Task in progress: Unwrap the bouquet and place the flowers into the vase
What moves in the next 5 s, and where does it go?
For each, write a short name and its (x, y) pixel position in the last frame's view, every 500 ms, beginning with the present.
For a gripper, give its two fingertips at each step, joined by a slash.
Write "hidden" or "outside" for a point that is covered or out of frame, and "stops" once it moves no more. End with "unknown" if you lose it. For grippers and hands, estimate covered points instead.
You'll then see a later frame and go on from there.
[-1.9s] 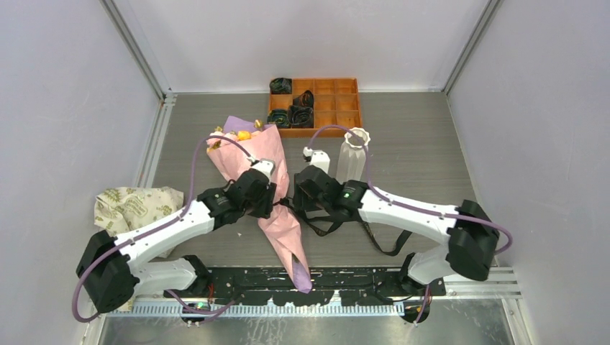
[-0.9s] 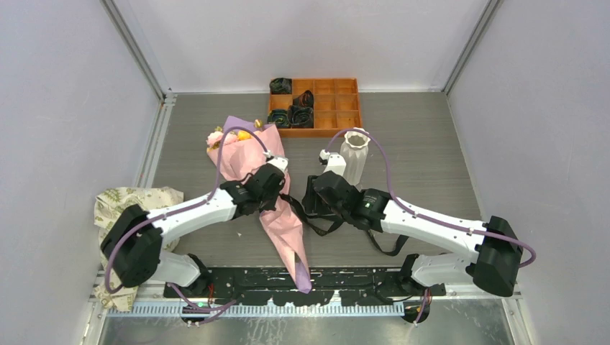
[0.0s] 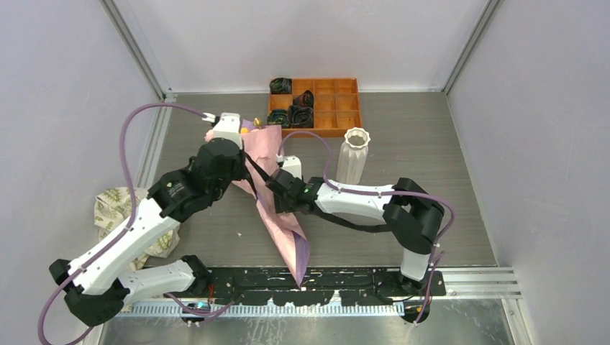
black ribbon: (303, 206) (261, 186) (207, 196) (212, 224) (223, 217) (221, 213) (221, 213) (214, 212) (208, 212) (208, 212) hidden
pink and purple wrapping paper: (266, 191) (266, 190) (268, 189) (271, 189) (274, 189) (279, 189) (281, 189) (280, 193) (276, 198) (272, 199) (267, 200)
robot's left gripper: (243, 157)/(244, 157) (189, 126)/(191, 125) (90, 152)/(93, 150) (117, 160)/(143, 146) (129, 159)/(160, 144) (144, 160)/(175, 147) (169, 164)/(197, 155) (138, 175)/(164, 162) (129, 178)/(155, 164) (128, 178)/(155, 163) (146, 172)/(173, 161)
robot's right gripper: (280, 204)/(294, 202) (292, 199)/(306, 197) (299, 196)/(313, 194) (299, 172)/(318, 170) (267, 182)/(285, 177) (287, 179)/(303, 178) (282, 188)/(284, 188) (251, 198)/(252, 198) (228, 236)/(233, 234) (225, 240)/(241, 231) (241, 200)/(260, 190)

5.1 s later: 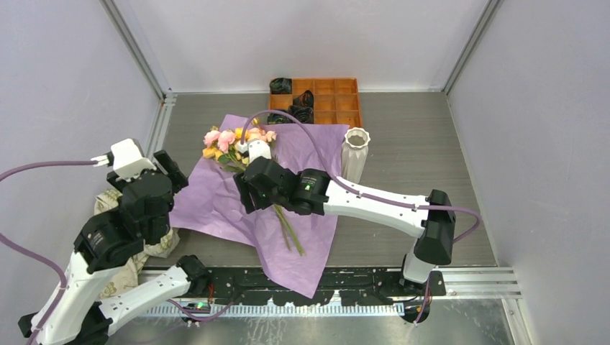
large pink rose stem: (242, 170) (242, 170) (242, 170) (242, 170) (242, 170) (242, 170) (243, 168) (253, 149) (283, 91) (351, 59) (379, 48)
robot's left gripper: (148, 172)/(175, 161) (165, 173)/(190, 164) (159, 176)/(184, 166) (163, 175)/(188, 166) (163, 175)/(189, 166) (162, 175)/(187, 166) (162, 176)/(188, 167) (163, 176)/(189, 167) (165, 177)/(190, 168) (176, 174)/(200, 166) (182, 173)/(205, 166)
robot's right gripper: (244, 199)/(262, 189) (257, 192)/(266, 187) (251, 180)/(262, 174) (252, 181)/(261, 174) (247, 180)/(256, 174) (251, 177)/(258, 173) (254, 178)/(256, 176) (253, 163)/(255, 162) (269, 116)/(272, 115) (342, 66)/(346, 66) (380, 42)/(384, 42)

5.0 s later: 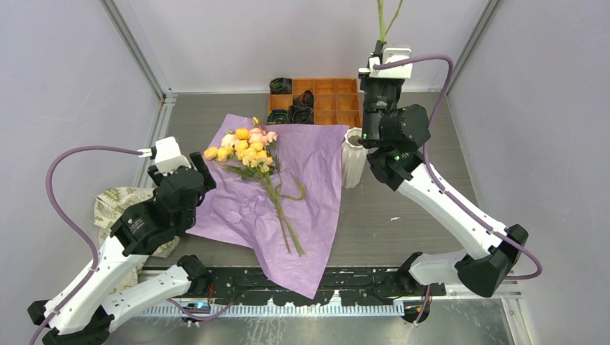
large pink rose stem: (379, 48) (366, 59) (362, 87) (360, 107) (357, 119) (351, 131) (342, 127) stops
robot's left gripper: (182, 173)/(206, 165) (185, 172)/(209, 165) (196, 170)/(219, 164) (206, 169)/(228, 164) (228, 169)/(249, 166) (253, 181)/(268, 177) (260, 185)/(268, 183) (265, 186)/(266, 186) (255, 170)/(255, 170) (227, 171)/(231, 170) (208, 173)/(213, 171)
robot's right gripper: (380, 41)/(384, 41) (364, 55)/(367, 55) (362, 98)/(369, 98) (356, 109)/(386, 110) (369, 122)/(401, 123) (401, 127)/(427, 127) (389, 137)/(402, 134) (372, 144)/(377, 142) (374, 138)/(379, 134) (336, 129)/(343, 125) (247, 162)/(257, 150)

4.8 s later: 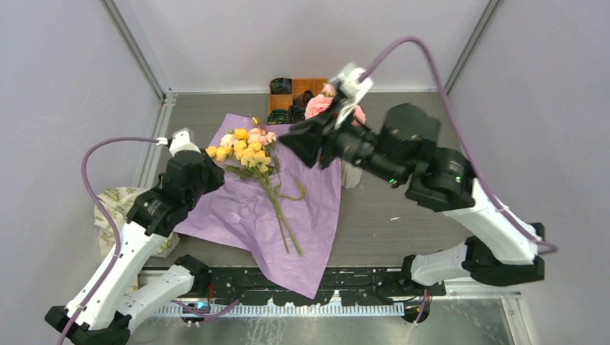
yellow flower stem: (253, 174) (253, 174) (253, 174) (253, 174) (253, 174) (248, 162) (234, 153) (257, 129) (355, 74) (410, 55) (401, 36)
robot's left gripper: (217, 171)/(221, 170) (154, 185)/(159, 180) (149, 189)/(155, 184) (156, 187)/(163, 183) (158, 186)/(166, 181) (157, 186)/(164, 181) (156, 187)/(164, 183) (157, 187)/(164, 183) (165, 185)/(172, 181) (176, 181)/(182, 177) (179, 180)/(185, 176)
robot's right gripper: (279, 137)/(289, 127) (242, 215)/(251, 201) (259, 191)/(270, 182) (253, 179)/(263, 173) (261, 176)/(262, 176) (261, 170)/(262, 170) (254, 155)/(254, 154) (298, 143)/(299, 143) (377, 110)/(378, 110) (410, 90)/(411, 90) (424, 44)/(425, 45)

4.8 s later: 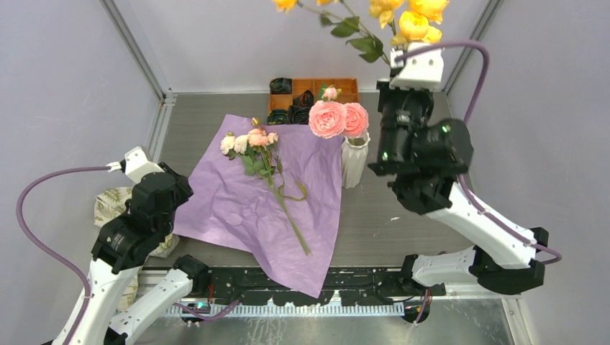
large pink rose stem: (342, 128) (342, 128) (340, 125) (335, 121) stops
yellow flower stem: (386, 43) (412, 32) (379, 43) (374, 43) (376, 45) (378, 47) (380, 46) (375, 47) (365, 46) stops
robot's left gripper: (179, 180)/(185, 176) (179, 181)/(185, 177) (180, 181)/(187, 177) (184, 179)/(190, 175) (185, 178)/(192, 174) (188, 176)/(194, 173) (190, 177)/(197, 173) stops
robot's right gripper: (408, 63)/(409, 63) (418, 39)/(419, 39) (377, 58)/(378, 58) (380, 48)/(380, 48) (382, 49)/(383, 49) (386, 52)/(387, 52) (398, 49)/(399, 49) (386, 54)/(387, 53) (378, 52)/(379, 52) stops

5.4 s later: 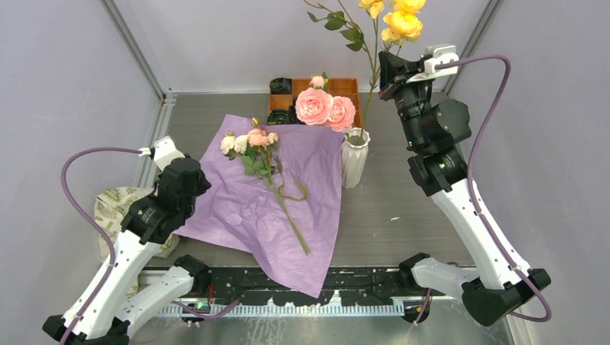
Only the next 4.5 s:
yellow flower stem: (371, 48) (369, 48) (349, 67) (338, 90) (342, 100) (348, 96) stops
robot's left gripper: (194, 176)/(201, 173) (195, 176)/(201, 173) (198, 176)/(205, 173) (202, 176)/(208, 173) (202, 177)/(208, 174) (194, 174)/(202, 170) (166, 158)/(175, 152) (156, 169)/(166, 163) (160, 172)/(170, 166) (161, 172)/(172, 166)
robot's right gripper: (383, 52)/(384, 51) (383, 51)/(384, 51) (367, 80)/(368, 80) (359, 114)/(391, 110) (398, 109)/(429, 112) (424, 47)/(444, 40) (224, 192)/(254, 162) (281, 195)/(304, 185) (258, 189)/(268, 184) (266, 185)/(274, 181)

